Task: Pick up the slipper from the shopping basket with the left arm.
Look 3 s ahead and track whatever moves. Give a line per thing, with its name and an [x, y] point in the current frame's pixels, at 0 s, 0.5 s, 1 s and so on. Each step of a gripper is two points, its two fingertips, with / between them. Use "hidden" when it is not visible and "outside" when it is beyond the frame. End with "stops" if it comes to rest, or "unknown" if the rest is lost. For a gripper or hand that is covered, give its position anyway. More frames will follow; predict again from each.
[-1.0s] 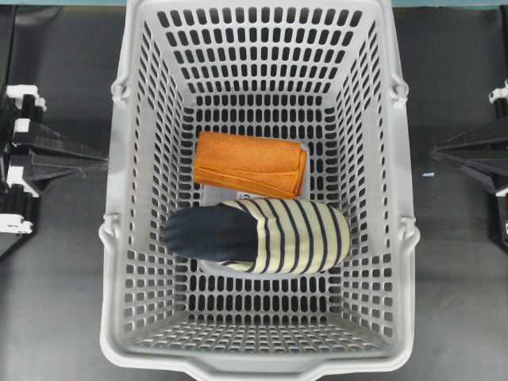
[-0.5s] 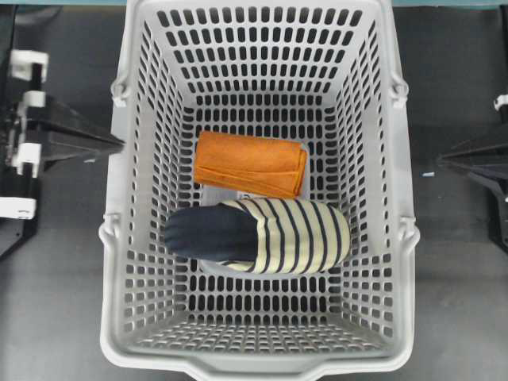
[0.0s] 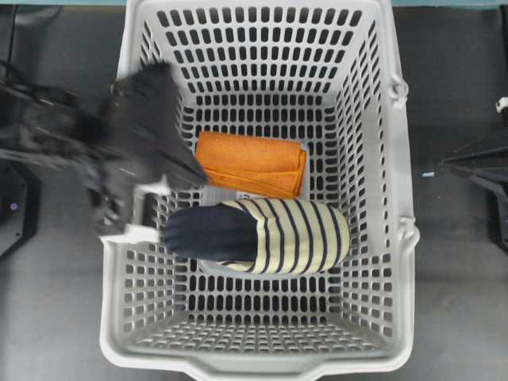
striped slipper with navy insole: [258, 236] [258, 236] [258, 236] [258, 236] [245, 228] [252, 209] [258, 210]
left gripper: [206, 176]/[203, 183] [236, 171]/[233, 235] [254, 189]/[253, 263] [252, 191]/[252, 264] [251, 198]/[249, 238] [257, 173]/[256, 214] [262, 174]/[260, 215]
right gripper: [441, 161]/[441, 166] [442, 165]/[442, 170] [443, 165]/[443, 171] [443, 167]/[443, 172] [446, 162]/[446, 167] [459, 159]/[459, 164] [460, 159]/[460, 164]

